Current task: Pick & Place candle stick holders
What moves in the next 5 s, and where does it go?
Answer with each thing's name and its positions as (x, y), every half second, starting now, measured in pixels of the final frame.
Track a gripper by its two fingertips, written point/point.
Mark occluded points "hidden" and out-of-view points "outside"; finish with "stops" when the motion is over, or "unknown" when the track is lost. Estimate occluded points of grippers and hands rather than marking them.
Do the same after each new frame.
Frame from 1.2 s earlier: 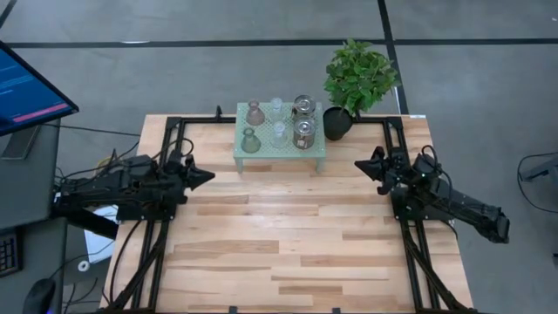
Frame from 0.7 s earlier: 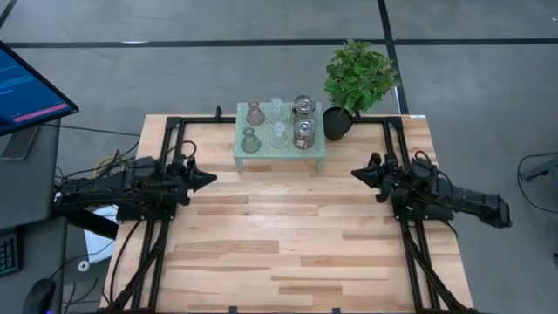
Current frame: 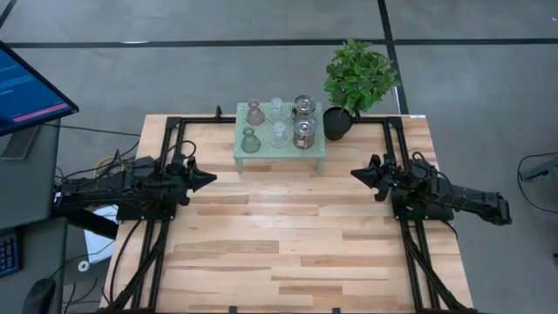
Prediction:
left gripper: (217, 176)/(217, 178) (217, 175)/(217, 177) (219, 178)/(219, 180) (222, 181)/(222, 183) (223, 182)/(223, 184) (226, 184)/(226, 186) (228, 185)/(228, 186) stops

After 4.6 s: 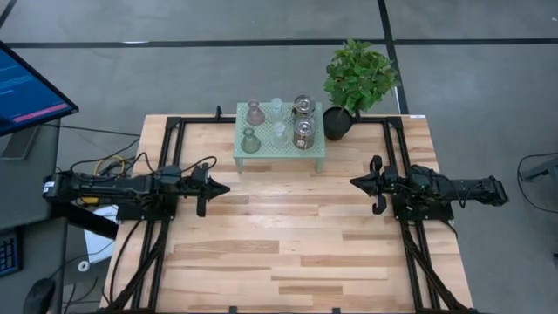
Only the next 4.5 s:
left gripper: (230, 188)/(230, 190) (230, 188)/(230, 190) (230, 188)/(230, 190) (230, 188)/(230, 190) (221, 180)/(221, 182) (219, 178)/(219, 179) (218, 177)/(218, 179) (221, 179)/(221, 180) (220, 177)/(220, 179) (218, 174)/(218, 176)

